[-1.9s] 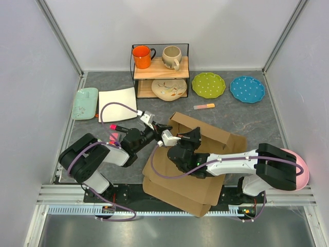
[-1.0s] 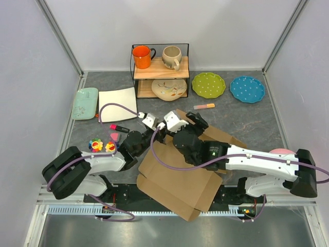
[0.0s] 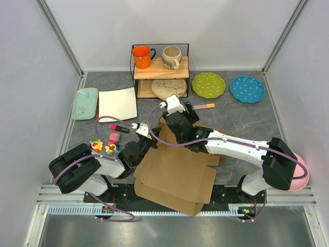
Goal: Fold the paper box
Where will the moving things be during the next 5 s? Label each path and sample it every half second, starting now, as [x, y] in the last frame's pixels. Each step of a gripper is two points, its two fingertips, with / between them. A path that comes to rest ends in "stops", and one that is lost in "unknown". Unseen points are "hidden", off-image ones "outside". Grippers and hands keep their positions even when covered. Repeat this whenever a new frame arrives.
brown cardboard box: [179, 166] [179, 167] [177, 168] [177, 167] [179, 166] [181, 160] [176, 158] stops
robot's left gripper: [160, 127]/[160, 127] [162, 125]/[166, 126] [166, 124]/[166, 124] [159, 128]/[159, 128] [155, 133]/[155, 133] [147, 131]/[147, 131] [147, 125]/[147, 125] [148, 126]/[148, 126] stops
robot's right gripper: [177, 115]/[190, 108] [176, 114]/[189, 108] [175, 115]/[189, 109] [195, 105]/[216, 102] [213, 124]/[231, 125] [212, 131]/[228, 132] [210, 135]/[227, 137] [209, 127]/[225, 129] [200, 119]/[216, 117] [200, 123]/[214, 120] [198, 122]/[203, 122]

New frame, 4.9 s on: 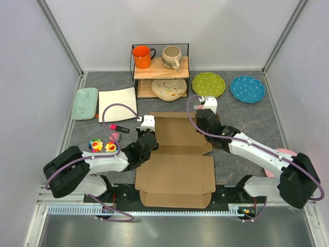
robot's right gripper: [199, 122]/[203, 122] [196, 124]/[210, 125] [201, 143]/[214, 143] [199, 145]/[208, 145] [189, 146]/[198, 144] [206, 124]/[222, 124] [212, 129]/[222, 130] [211, 128]/[212, 128] [201, 128]/[202, 128] [193, 138]/[206, 137] [209, 121]/[225, 121]

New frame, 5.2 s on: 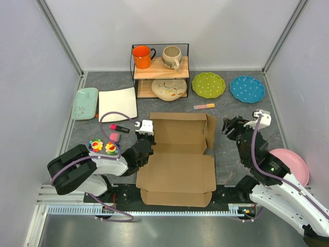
brown cardboard box: [177, 160] [177, 160] [178, 159] [179, 158] [179, 159] [179, 160] [181, 159] [179, 161] [179, 160] [183, 151] [182, 152]
robot's left gripper: [151, 126]/[151, 126] [151, 126]/[151, 126] [151, 127]/[151, 127] [152, 126]/[152, 126] [155, 125]/[155, 125] [154, 126]/[154, 126] [154, 128]/[156, 128] [156, 129]/[156, 129] [156, 128]/[156, 128] [156, 120]/[156, 120] [155, 124]/[155, 124]
robot's right gripper: [225, 118]/[236, 121] [207, 134]/[222, 135] [198, 131]/[214, 131] [203, 128]/[205, 128] [205, 131]/[212, 131] [207, 135]/[207, 135] [208, 131]/[208, 131] [203, 132]/[211, 132] [209, 132]/[209, 132] [209, 119]/[209, 119] [207, 125]/[218, 126]

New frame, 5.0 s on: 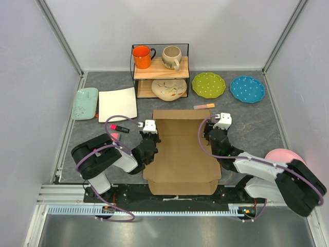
robot's left gripper: [155, 124]/[155, 124] [155, 124]/[155, 124] [152, 126]/[152, 126] [151, 130]/[159, 132] [148, 131]/[156, 134] [150, 119]/[159, 121] [153, 118]/[159, 119] [147, 126]/[156, 126] [152, 124]/[158, 124] stops
robot's right gripper: [206, 125]/[217, 126] [210, 125]/[226, 126] [199, 114]/[215, 115] [199, 116]/[213, 117] [199, 118]/[213, 119] [200, 122]/[213, 123] [201, 122]/[214, 123] [201, 123]/[214, 124] [201, 124]/[216, 125] [200, 124]/[213, 125] [202, 125]/[211, 126]

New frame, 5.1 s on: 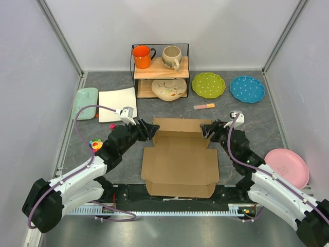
robot's left gripper: [151, 126]/[158, 125] [155, 124]/[156, 124] [145, 126]/[153, 125] [137, 133]/[145, 132] [144, 140]/[151, 140] [134, 133]/[143, 132] [122, 136]/[132, 133] [119, 139]/[129, 136] [117, 139]/[126, 136] stops
robot's right gripper: [202, 125]/[212, 126] [202, 125]/[211, 126] [203, 124]/[217, 126] [210, 129]/[226, 130] [206, 137]/[222, 138] [200, 127]/[218, 123] [182, 140]/[193, 126] [181, 134]/[186, 123] [183, 124]/[184, 122] [184, 124]/[185, 120] [187, 121]/[187, 121]

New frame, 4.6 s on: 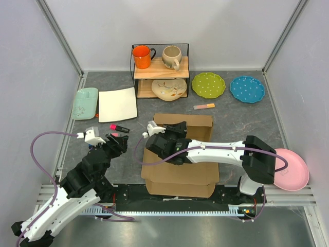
brown cardboard box: [180, 155] [176, 151] [176, 114] [174, 112] [176, 122] [157, 132] stops
robot's left gripper: [117, 139]/[126, 136] [115, 138]/[124, 134] [103, 125]/[112, 122] [105, 125]/[114, 122] [117, 128]/[126, 126] [122, 131]/[130, 128] [119, 131]/[127, 128] [120, 133]/[128, 130] stops
robot's right gripper: [184, 123]/[185, 121] [188, 119]/[188, 119] [224, 99]/[224, 99] [213, 133]/[213, 133] [208, 153]/[208, 153] [184, 154]/[189, 160] [189, 131]/[200, 133] [213, 102]/[226, 105] [208, 104]/[218, 111] [207, 103]/[215, 110] [210, 106]/[211, 107]

